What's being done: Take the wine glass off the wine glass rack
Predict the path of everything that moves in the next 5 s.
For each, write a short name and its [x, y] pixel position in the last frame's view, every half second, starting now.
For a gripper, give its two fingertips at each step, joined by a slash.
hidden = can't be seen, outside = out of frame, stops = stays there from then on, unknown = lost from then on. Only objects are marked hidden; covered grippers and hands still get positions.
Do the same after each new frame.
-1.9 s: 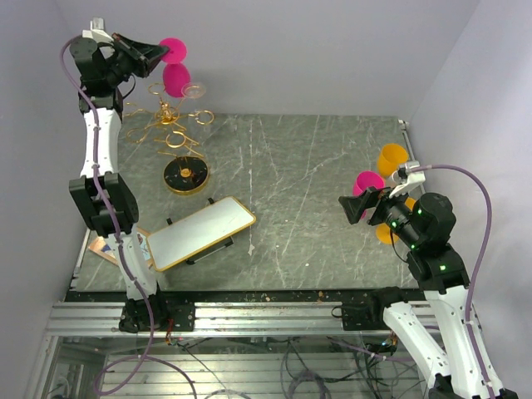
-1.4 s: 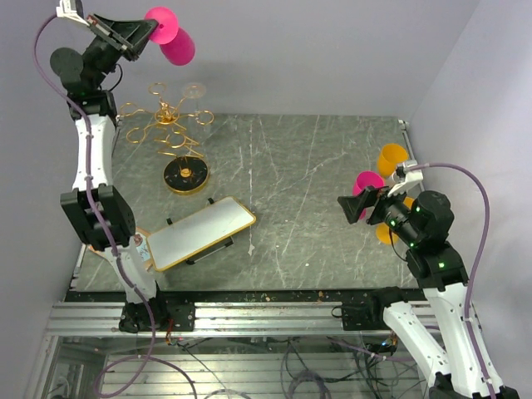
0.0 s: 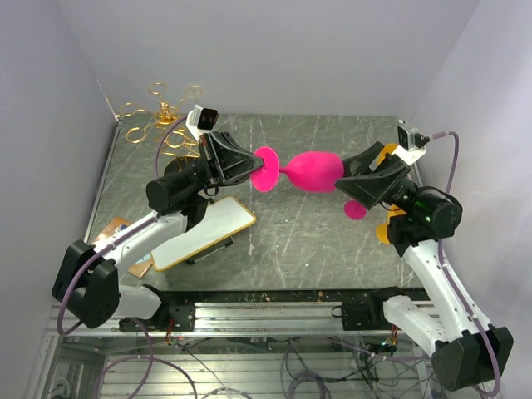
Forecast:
pink wine glass: [303, 170] [310, 177] [330, 170] [349, 167] [354, 219] [371, 231] [370, 226] [368, 221] stops
robot's left gripper: [265, 162]/[265, 162] [265, 162]/[265, 162] [269, 170]/[256, 178] [261, 169]/[262, 175] [262, 171]/[266, 175] [243, 166]/[254, 173] [233, 168]/[248, 174] [230, 169]/[246, 175] [230, 169]/[246, 175] [222, 163]/[242, 165] [201, 126]/[233, 118]
robot's right gripper: [335, 180]/[326, 166] [340, 177]/[339, 176] [366, 164]/[365, 163] [357, 167]/[358, 167] [355, 210]/[355, 210] [367, 214]/[368, 215] [366, 209]/[367, 210] [364, 207]/[364, 207] [362, 199]/[368, 206] [369, 178]/[392, 203] [381, 181]/[401, 206]

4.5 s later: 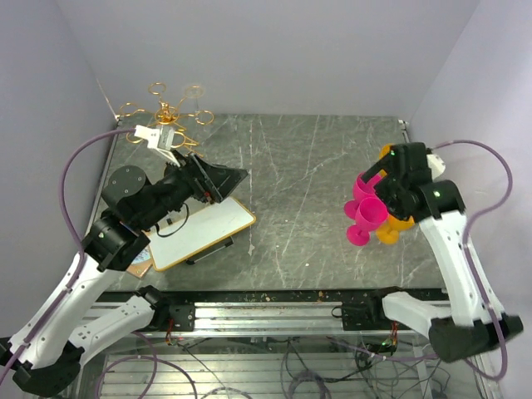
clear wine glass: [198, 111] [198, 111] [198, 111] [198, 111] [198, 111] [198, 111] [197, 110] [194, 109] [190, 108] [186, 106] [184, 100]
robot's left gripper: [225, 166]/[244, 169] [203, 130]/[234, 122] [177, 93]/[203, 81] [168, 78]/[190, 71] [177, 83]/[195, 78] [182, 91]/[195, 87] [187, 90]/[193, 88] [183, 89]/[186, 87] [182, 86]/[184, 85] [187, 83]/[187, 83] [183, 75]/[184, 75]
robot's right gripper: [367, 179]/[390, 204] [382, 180]/[402, 205] [378, 187]/[398, 211] stops

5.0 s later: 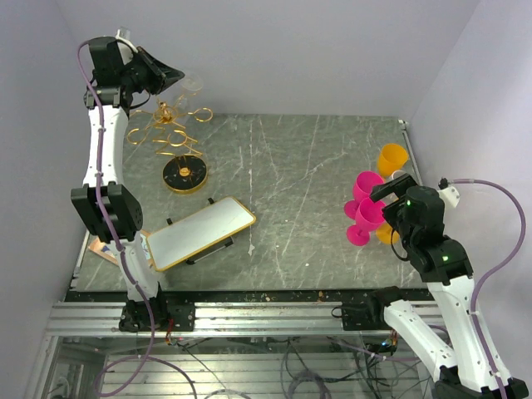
clear wine glass: [184, 100] [185, 102] [188, 104] [196, 102] [210, 100] [223, 106] [238, 115] [259, 124] [278, 137] [290, 148] [303, 160]
gold wine glass rack with black base: [174, 138] [175, 139] [175, 139] [181, 139] [194, 136] [201, 136] stops
robot's left gripper: [183, 75]/[183, 75] [185, 80]/[185, 80] [185, 79]/[185, 79] [191, 76]/[191, 76] [198, 75]/[198, 75] [216, 82]/[216, 82] [235, 89]/[235, 89] [263, 98]/[263, 98] [267, 112]/[267, 112] [269, 128]/[269, 128] [261, 138]/[261, 138]
robot's right gripper: [376, 187]/[396, 211] [375, 187]/[395, 211] [374, 187]/[394, 211] [369, 179]/[389, 200] [367, 171]/[386, 190] [368, 171]/[387, 190] [371, 172]/[390, 191] [353, 171]/[374, 183] [323, 169]/[332, 172] [326, 167]/[321, 162] [341, 172]/[335, 166]

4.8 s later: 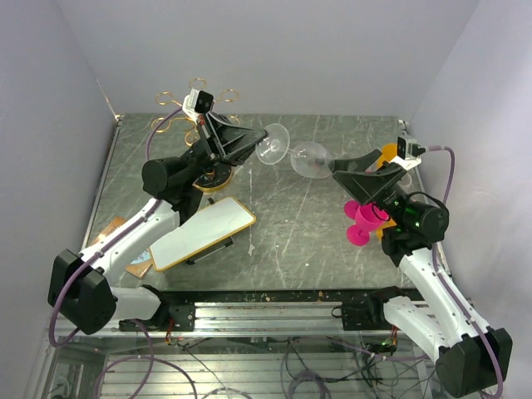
clear wine glass: [297, 155] [310, 165] [326, 168] [335, 154] [334, 158] [332, 184] [332, 200] [332, 210] stops
robot's left gripper: [266, 132]/[266, 132] [262, 142]/[262, 142] [279, 150]/[256, 149] [271, 168]/[256, 168] [259, 179]/[257, 175] [236, 165]/[245, 165] [232, 163]/[249, 163] [224, 161]/[243, 163] [221, 163]/[239, 165] [215, 163]/[234, 164] [219, 162]/[239, 161]
robot's right gripper: [335, 171]/[326, 161] [349, 174]/[346, 172] [363, 179]/[362, 178] [369, 157]/[369, 157] [348, 155]/[349, 155] [340, 181]/[341, 181] [327, 193]/[329, 194] [327, 206]/[328, 206] [325, 202]/[327, 202] [317, 190]/[340, 201] [323, 169]/[353, 179]

